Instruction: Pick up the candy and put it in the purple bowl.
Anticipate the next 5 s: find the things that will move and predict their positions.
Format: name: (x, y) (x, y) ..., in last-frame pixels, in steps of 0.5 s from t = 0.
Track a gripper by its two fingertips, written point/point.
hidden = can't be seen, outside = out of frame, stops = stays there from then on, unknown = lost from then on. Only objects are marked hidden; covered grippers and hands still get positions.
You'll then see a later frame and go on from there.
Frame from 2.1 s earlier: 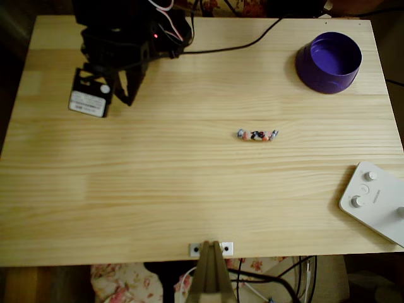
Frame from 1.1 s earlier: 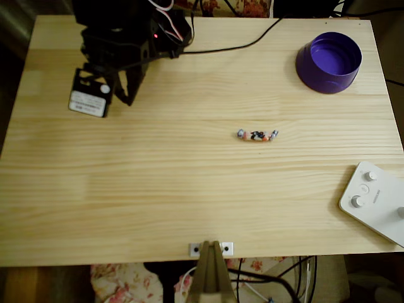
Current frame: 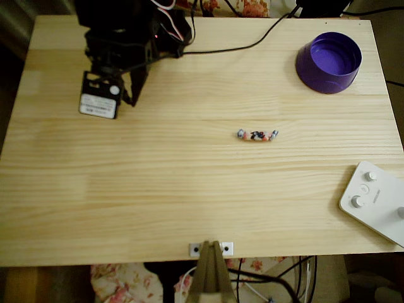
gripper: (134, 106)/(133, 106) (134, 107)/(134, 107) (124, 104)/(123, 104) (119, 113)/(118, 113) (147, 133)/(146, 134) (199, 119)/(199, 119) (231, 116)/(229, 125) (250, 115)/(245, 133) (253, 122)/(246, 139) (258, 126)/(250, 144) (266, 123)/(259, 142)

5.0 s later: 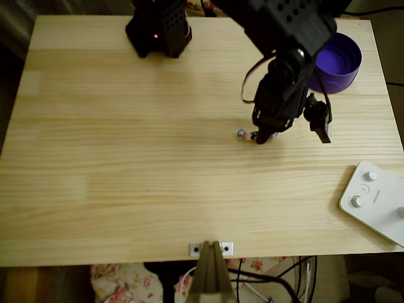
wrapped candy: (258, 136) (258, 136) (255, 128) (268, 85) (314, 19) (343, 20) (345, 39) (336, 55) (331, 64) stops
gripper: (266, 123)/(259, 142) (261, 128)/(254, 148) (255, 129)/(253, 134) (265, 90)/(263, 95) (322, 9)/(322, 15) (356, 18)/(357, 24) (352, 38)/(353, 43) (346, 37)/(350, 53) (336, 44)/(337, 44) (247, 94)/(247, 95) (136, 132)/(135, 132)

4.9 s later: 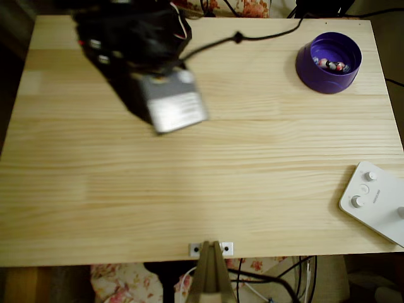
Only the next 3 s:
gripper: (154, 126)/(153, 126) (114, 123)/(113, 122) (128, 116)/(128, 115) (132, 114)/(132, 114) stops

